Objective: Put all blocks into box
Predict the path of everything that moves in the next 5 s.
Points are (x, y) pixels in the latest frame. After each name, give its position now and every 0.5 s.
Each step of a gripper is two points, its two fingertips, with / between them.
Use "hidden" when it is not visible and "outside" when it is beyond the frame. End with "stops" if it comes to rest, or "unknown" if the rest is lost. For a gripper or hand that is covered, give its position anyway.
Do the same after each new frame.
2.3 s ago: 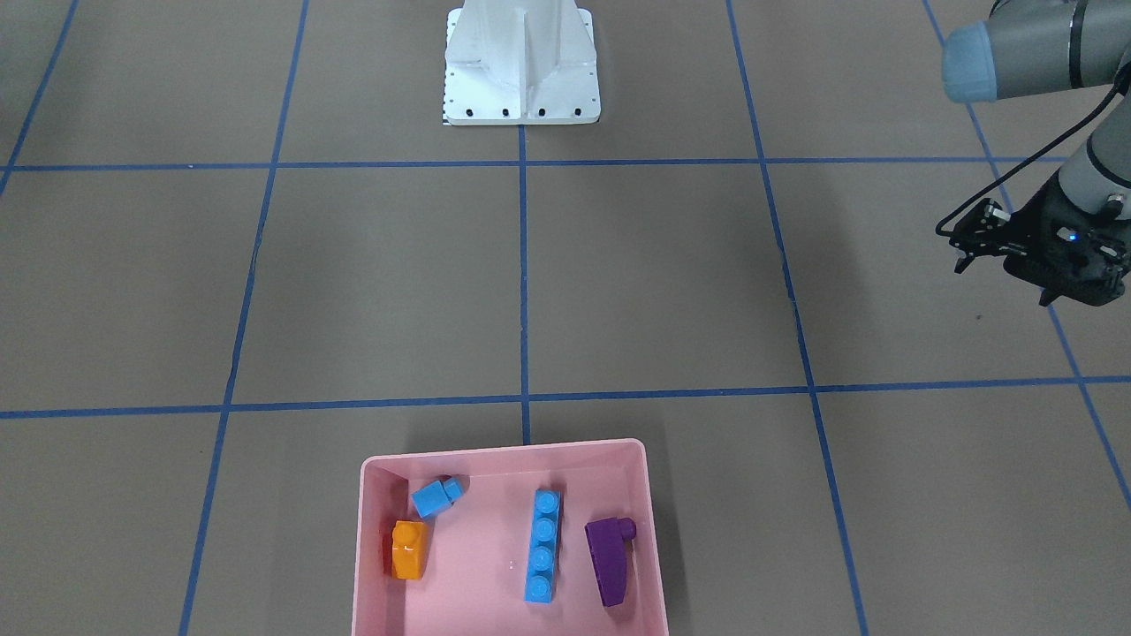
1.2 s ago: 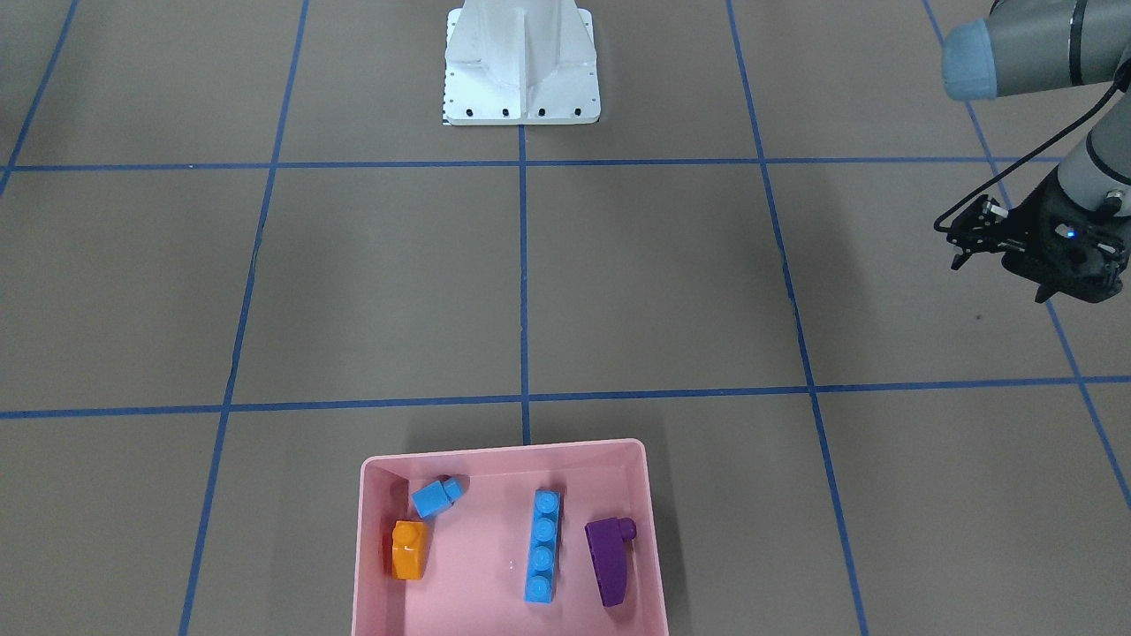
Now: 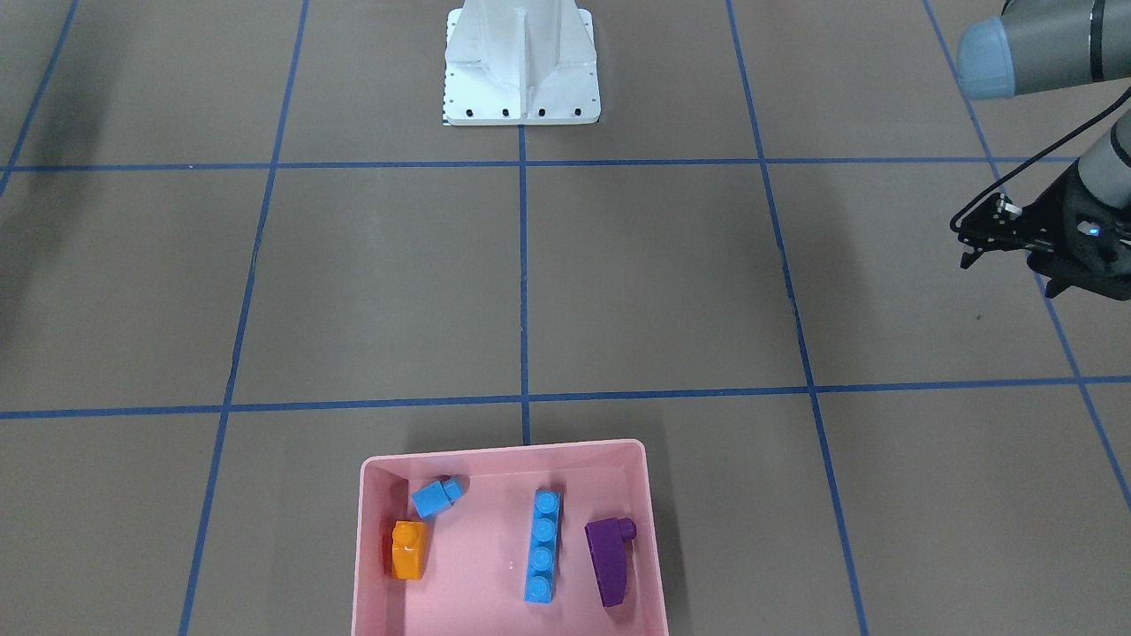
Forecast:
green block: hidden hidden hidden (136, 332) (277, 423) (418, 514) (458, 529) (486, 535) (474, 532) stops
robot's left gripper: (1048, 291)/(969, 265) outside/(1061, 254) outside outside outside outside outside outside outside outside outside
robot's right gripper: outside outside (22, 272)/outside (194, 340)/(158, 346) (332, 430)/(297, 434) (441, 501)/(407, 503) (512, 541)/(480, 542) (530, 538)/(474, 537) (521, 534)/(435, 534) (420, 495)/(324, 501) (182, 441)/(85, 454)

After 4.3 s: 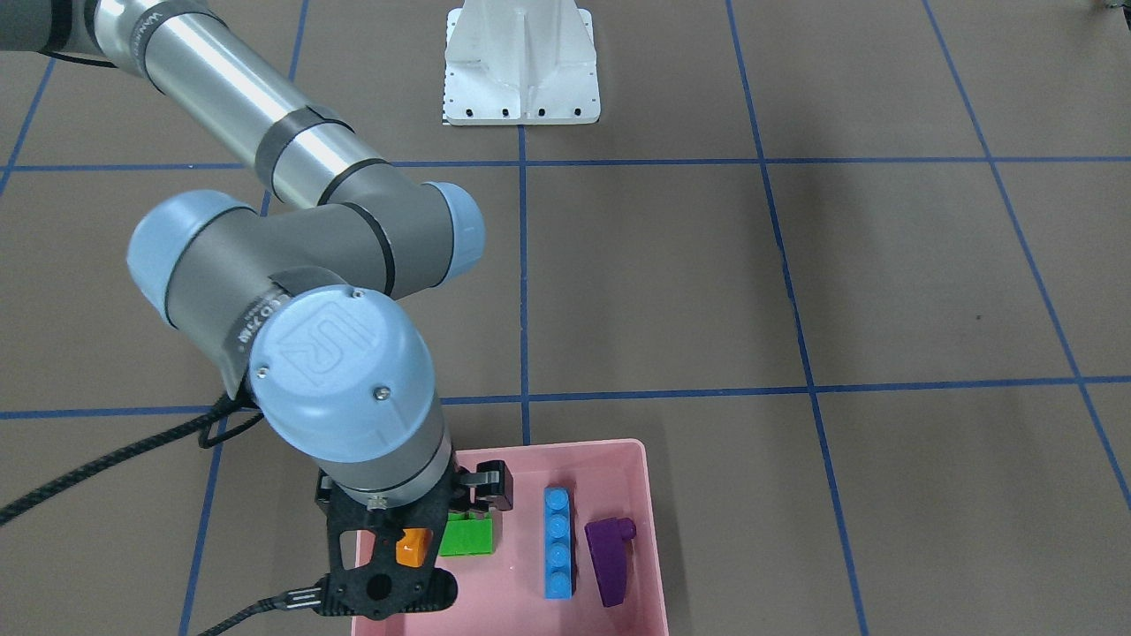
robot's right gripper: (481, 513)/(388, 516) (291, 469)/(194, 478) (45, 380)/outside outside outside outside outside stops

